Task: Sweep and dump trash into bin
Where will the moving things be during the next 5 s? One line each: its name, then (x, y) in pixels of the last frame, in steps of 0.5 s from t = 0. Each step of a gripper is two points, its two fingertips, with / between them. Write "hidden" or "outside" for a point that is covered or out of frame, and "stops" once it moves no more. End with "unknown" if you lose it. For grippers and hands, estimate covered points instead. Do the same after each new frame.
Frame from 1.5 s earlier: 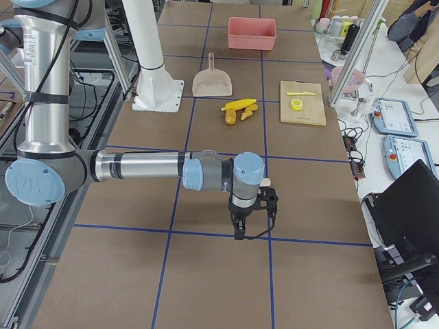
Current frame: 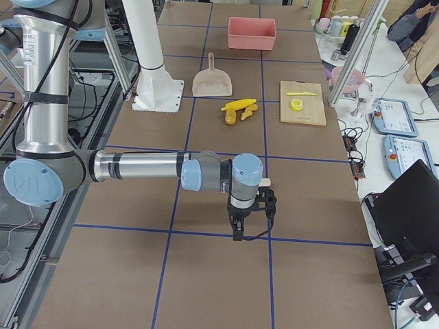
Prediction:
beige hand brush: (239, 183) (239, 183) (239, 183) (239, 183) (239, 183) (239, 183) (244, 180) (252, 174) (259, 168) (261, 161) (260, 151)
robot's left gripper: outside/(241, 1) outside/(241, 1) outside/(241, 1) outside/(241, 1) outside outside/(250, 3) (260, 10)/(253, 14) (252, 26)/(241, 30) (242, 38)/(229, 41) (233, 49)/(220, 51) (227, 57)/(213, 58)
robot's right gripper: (236, 213)/(236, 237) (235, 207)/(236, 229) (235, 181)/(236, 199) (229, 168)/(229, 185) (223, 174)/(223, 191) (221, 179)/(221, 192) (221, 184)/(221, 189) (232, 181)/(232, 185) (238, 170)/(239, 175) (241, 163)/(241, 168) (240, 156)/(240, 160)

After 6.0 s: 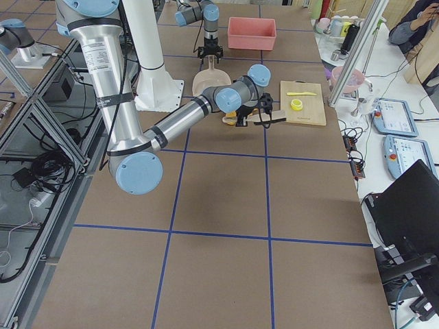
beige hand brush: (256, 119) (253, 118) (251, 118) (247, 117) (241, 117) (237, 117) (236, 118) (234, 118) (232, 117) (229, 115) (228, 109)
beige dustpan: (212, 80) (212, 80) (212, 80) (212, 79) (212, 79) (214, 79) (224, 80) (233, 82) (239, 84) (241, 86) (242, 87)
robot's left gripper: (216, 65)/(203, 66) (212, 69)/(199, 70) (212, 71)/(199, 71) (211, 72)/(200, 72) (209, 72)/(203, 72) (216, 66)/(211, 66) (224, 67)/(219, 67) (235, 71)/(230, 71) (238, 74)/(234, 74) stops
robot's right gripper: (237, 121)/(238, 125) (236, 117)/(237, 121) (235, 117)/(235, 122) (228, 118)/(228, 123) (221, 118)/(222, 123) (217, 118)/(218, 123) (217, 120)/(218, 125) (218, 120)/(219, 124) (214, 119)/(215, 123) (211, 115)/(212, 120) (212, 106)/(213, 111)

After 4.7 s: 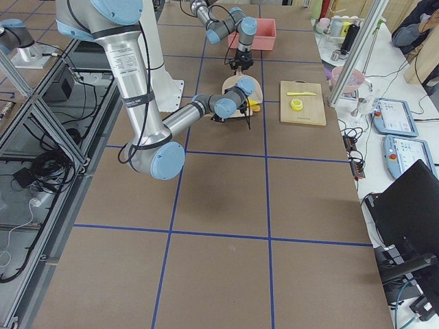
beige hand brush: (228, 114) (228, 107) (227, 100) (228, 94) (230, 88) (231, 88) (232, 92) (232, 96) (225, 101) (213, 108) (203, 110)
yellow corn cob: (241, 104) (239, 101) (236, 97) stops
tan ginger root: (253, 108) (254, 104) (255, 101) (255, 99) (255, 98) (255, 98) (255, 98) (255, 98) (254, 98) stops
robot's right gripper: (211, 113)/(212, 117) (212, 104)/(213, 109) (212, 95)/(213, 99) (210, 86)/(211, 90) (212, 82)/(212, 87) (212, 82)/(212, 86) (214, 85)/(214, 89) (211, 89)/(210, 93) (203, 92)/(201, 95) (191, 95)/(189, 98) (181, 96)/(178, 99)

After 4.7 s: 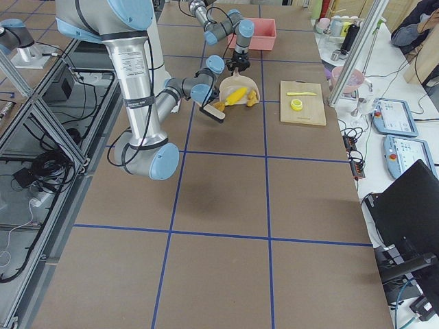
beige hand brush: (209, 110) (201, 110) (194, 109) (202, 106) (210, 103) (215, 99) (218, 95) (220, 91) (226, 92) (234, 98) (242, 103)
brown potato: (217, 109) (217, 109) (218, 109) (223, 107) (228, 106) (230, 103) (231, 99) (232, 94) (231, 91) (230, 89) (229, 86)
robot's right gripper: (189, 96)/(186, 99) (177, 96)/(174, 98) (176, 94)/(173, 97) (186, 92)/(184, 95) (195, 89)/(192, 92) (198, 85)/(196, 88) (199, 80)/(197, 83) (199, 76)/(197, 80) (208, 77)/(206, 80) (222, 89)/(220, 93) (225, 103)/(225, 107)

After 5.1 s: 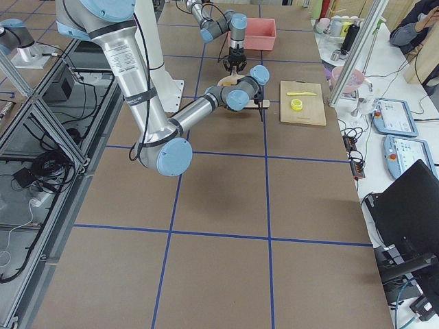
beige hand brush: (244, 104) (245, 105) (244, 127) (243, 151) (243, 159) (243, 166) (243, 172) (244, 170) stops
beige dustpan: (237, 86) (250, 64) (259, 47) (268, 30) (265, 20) (261, 9) (256, 1) (246, 3) (237, 6) (228, 12) (224, 13)
yellow corn cob: hidden (254, 66) (258, 51) (263, 35) (261, 23) (259, 12) (256, 3) (247, 6) (238, 9) (232, 16) (235, 18)
brown potato: (228, 86) (239, 68) (247, 51) (254, 35) (253, 23) (251, 10) (248, 1) (241, 4) (234, 7) (227, 13) (228, 18)
tan ginger root: hidden (265, 64) (268, 49) (272, 33) (269, 21) (265, 10) (261, 2) (252, 6) (244, 10) (236, 18) (239, 27)
robot's left gripper: (236, 78)/(231, 78) (244, 61)/(239, 61) (254, 41)/(249, 42) (257, 29)/(252, 31) (253, 21)/(248, 22) (247, 10)/(244, 11) (236, 5)/(233, 6) (225, 4)/(223, 5) (219, 4)/(217, 5) (212, 8)/(210, 9) (208, 8)/(207, 10)
robot's right gripper: (225, 104)/(225, 108) (226, 106)/(227, 111) (237, 118)/(237, 123) (224, 151)/(224, 156) (216, 171)/(216, 176) (223, 169)/(223, 173) (223, 171)/(223, 176) (225, 169)/(225, 173) stops

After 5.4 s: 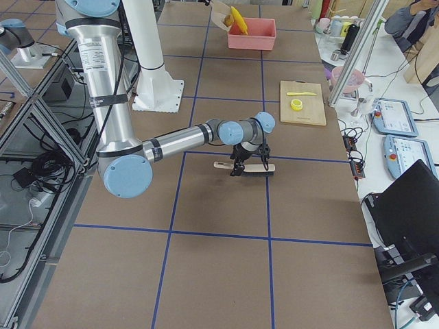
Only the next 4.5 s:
beige dustpan: (221, 14) (222, 13) (223, 12) (231, 10) (240, 8) (249, 7) (251, 18) (248, 31) (246, 45) (245, 52)
yellow corn cob: (239, 20) (250, 27) (261, 34) stops
brown potato: (229, 21) (235, 28) (240, 35) (240, 35) (240, 35) (240, 35) (240, 35) hidden hidden hidden
robot's left gripper: (206, 8)/(205, 9) (207, 6)/(206, 7) (207, 3)/(207, 5) (207, 2)/(206, 3) (217, 1)/(215, 2) (232, 2)/(229, 3) (238, 15)/(234, 15) (240, 30)/(235, 30) (242, 42)/(237, 41) (246, 52)/(241, 51)
robot's right gripper: (231, 160)/(231, 175) (253, 160)/(254, 178) (249, 192)/(252, 214) (229, 217)/(230, 241) (229, 221)/(230, 245) (231, 222)/(233, 246) (232, 221)/(234, 245) (233, 220)/(236, 244) (233, 220)/(235, 244) (235, 216)/(238, 239)

